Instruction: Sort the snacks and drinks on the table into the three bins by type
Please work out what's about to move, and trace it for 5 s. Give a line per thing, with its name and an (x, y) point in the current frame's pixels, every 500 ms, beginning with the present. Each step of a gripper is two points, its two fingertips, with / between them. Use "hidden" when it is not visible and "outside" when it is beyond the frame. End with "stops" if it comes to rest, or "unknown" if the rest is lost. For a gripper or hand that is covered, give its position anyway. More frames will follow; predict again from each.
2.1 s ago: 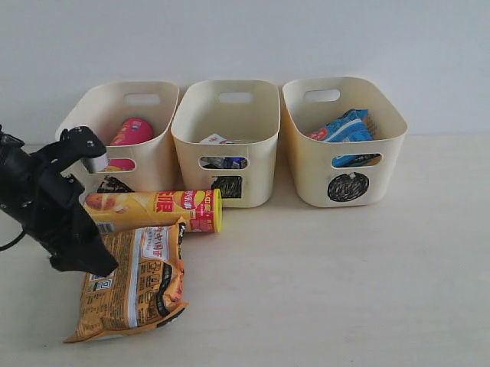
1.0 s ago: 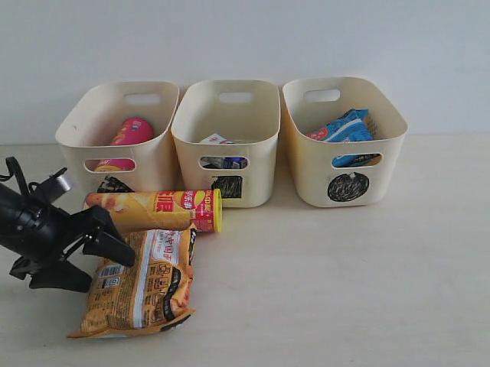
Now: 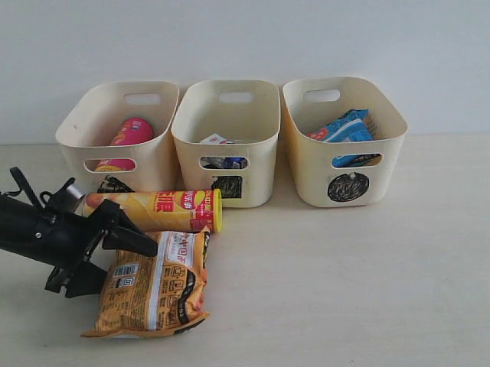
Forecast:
orange snack bag: (153, 284) (149, 271) (157, 247) (216, 177) (275, 107) (323, 64) (326, 131) stops
robot's left gripper: (127, 292)/(158, 257) (142, 287)/(158, 273) (126, 242)/(139, 234) (137, 185)/(149, 175) (241, 53)/(257, 38) (307, 54)/(322, 41) (302, 77)/(340, 46) (337, 38)/(340, 36) (312, 52)/(315, 52) (222, 167)/(224, 169) (159, 189)/(160, 210)

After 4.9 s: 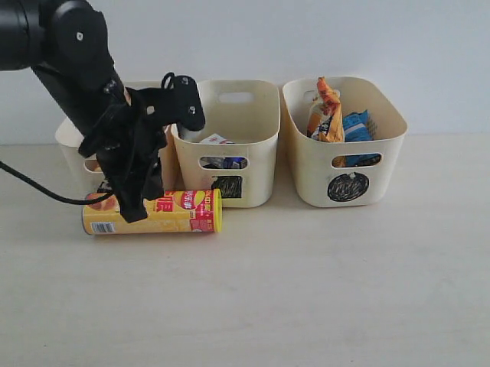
yellow chip can: (152, 212) (152, 212) (152, 212) (151, 213) (146, 216) (137, 208) (100, 115) (72, 15) (113, 58) (145, 112) (150, 128)
robot's left gripper: (158, 191)/(158, 198) (178, 169)/(175, 223) (179, 182)/(173, 235) (169, 185)/(165, 235) (158, 205)/(154, 244) (154, 210)/(162, 246) (114, 64)/(152, 90) outside (93, 49)/(131, 45) (91, 61)/(143, 56) (102, 48)/(108, 48)

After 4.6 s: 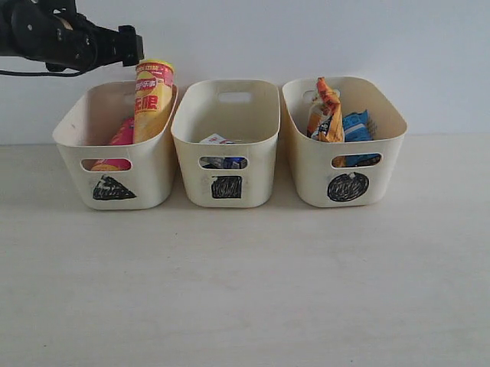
yellow chip can: (152, 122) (149, 130) (147, 138) stops
robot's left gripper: (90, 59)/(143, 53) (100, 47)/(103, 47) outside outside outside outside outside outside outside outside outside

